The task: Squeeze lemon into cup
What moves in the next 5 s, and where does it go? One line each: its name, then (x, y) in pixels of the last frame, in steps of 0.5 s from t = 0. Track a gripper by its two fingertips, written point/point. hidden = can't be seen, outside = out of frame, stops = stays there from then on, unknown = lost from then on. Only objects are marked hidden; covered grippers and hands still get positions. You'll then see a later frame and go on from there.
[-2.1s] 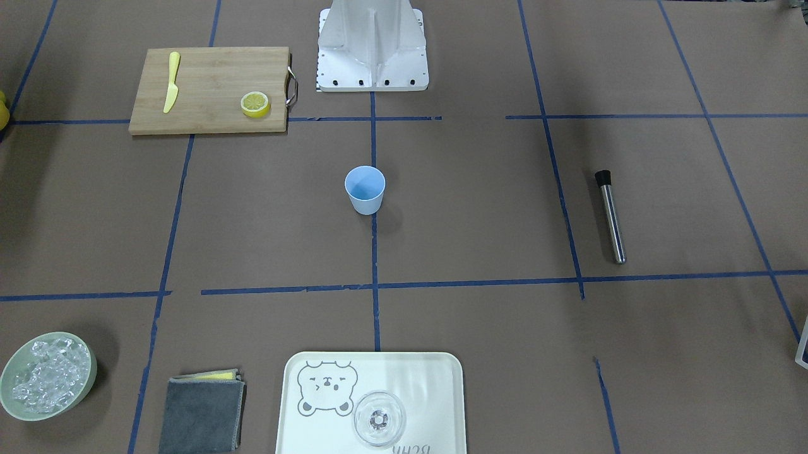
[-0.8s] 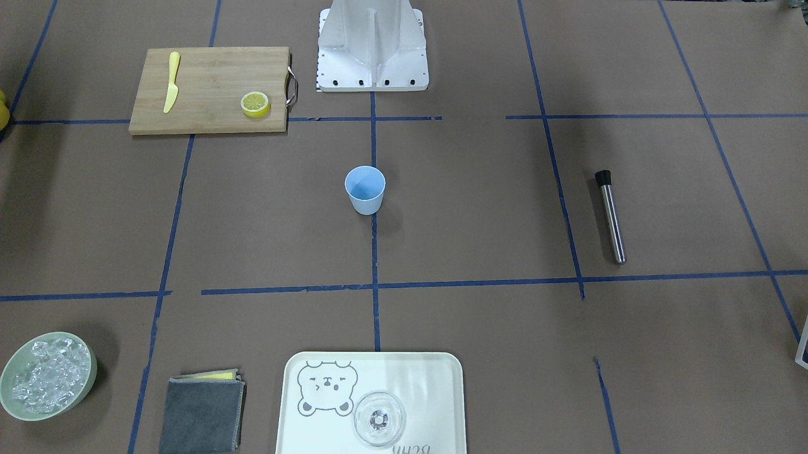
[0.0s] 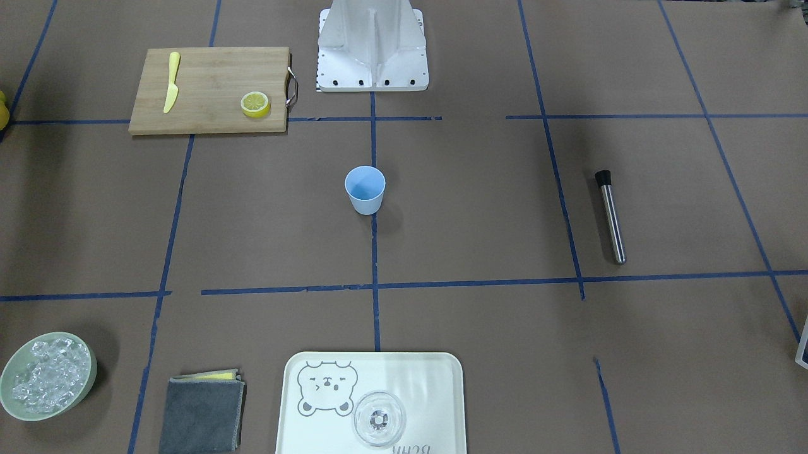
robot's right gripper: outside (29, 173)/outside (150, 148)/(101, 166) (220, 117)/(176, 132) (249, 103)/(207, 116) (269, 89)/(229, 101) (271, 92)/(232, 102) (271, 95)/(233, 105) (269, 102)/(230, 111) stops

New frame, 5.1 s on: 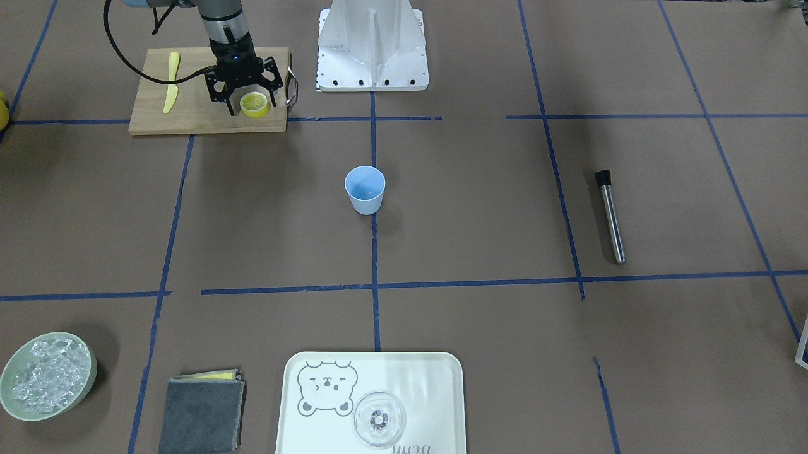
thick yellow lemon slice: (255, 105) (255, 105) (255, 105) (255, 105) (253, 104) (251, 99) (262, 101) (285, 113) (322, 135) (350, 157) (358, 169)
robot's right gripper: (273, 105)/(234, 113) (274, 106)/(241, 114) (274, 106)/(242, 114) (272, 108)/(243, 115) (269, 109)/(243, 115) (267, 103)/(241, 109) (265, 107)/(238, 113) (298, 119)/(268, 124) (340, 142)/(309, 146) (375, 174)/(344, 177) (379, 185)/(348, 187)

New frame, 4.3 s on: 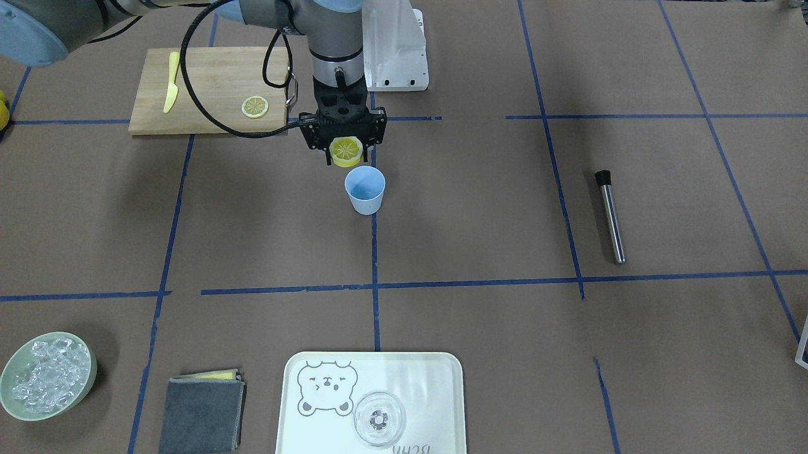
thick yellow lemon slice: (346, 151) (354, 163) (363, 175) (371, 186) (368, 191) stops
robot's left gripper: outside outside outside outside outside outside outside outside (774, 188)/(726, 180) (676, 214)/(645, 214) (643, 233)/(612, 233)
robot's right gripper: (362, 160)/(330, 163) (380, 183)/(349, 185) (379, 186)/(348, 188) (381, 184)/(344, 186) (375, 186)/(327, 192) (256, 237)/(200, 254) (56, 259)/outside outside outside outside outside

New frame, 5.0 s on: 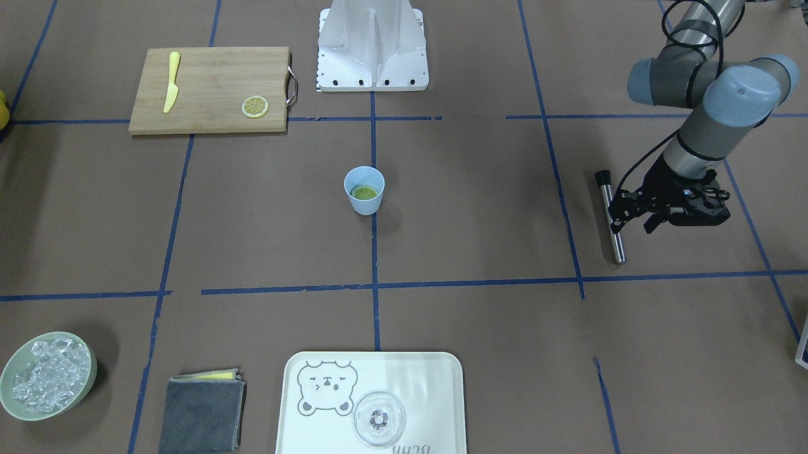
steel muddler with black tip: (611, 217) (611, 217) (611, 217) (611, 217) (610, 216) (594, 212) (576, 208) (555, 197) (503, 172) (405, 142) (369, 128)
robot's left gripper: (645, 232)/(614, 232) (636, 238)/(606, 238) (632, 238)/(604, 237) (624, 239)/(599, 237) (618, 238)/(604, 237) (604, 233)/(590, 229) (578, 228)/(563, 221) (568, 216)/(551, 205) (505, 183)/(490, 170) (386, 140)/(378, 126) (340, 115)/(336, 102)

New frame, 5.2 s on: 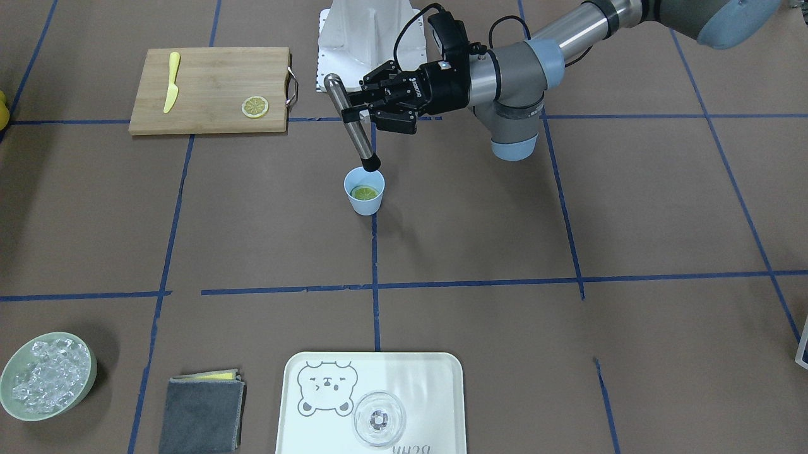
steel muddler with black tip: (352, 122) (350, 131) (348, 140) (351, 153) (351, 156) (349, 154) (347, 151) (390, 171) (435, 193) (504, 213) (552, 218)
robot's left gripper: (340, 117)/(337, 105) (340, 126)/(336, 114) (337, 136)/(332, 124) (340, 153)/(335, 142) (341, 158)/(335, 147) (337, 149)/(331, 137) (338, 150)/(331, 137) (356, 169)/(347, 156) (420, 207)/(406, 195) (508, 234)/(492, 227) (580, 239)/(564, 237)

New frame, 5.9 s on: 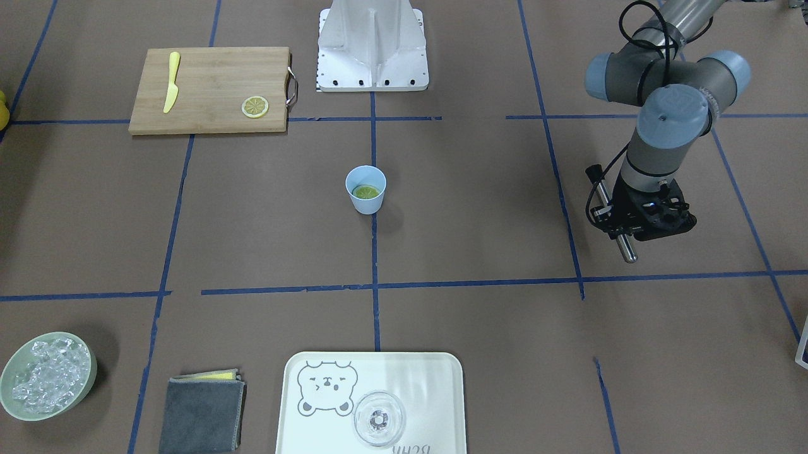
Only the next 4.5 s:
robot's left gripper: (625, 234)/(611, 236) (600, 232)/(587, 234) (598, 231)/(584, 231) (610, 227)/(596, 227) (621, 227)/(593, 226) (650, 225)/(611, 223) (733, 219)/(684, 218) outside/(806, 197) outside outside

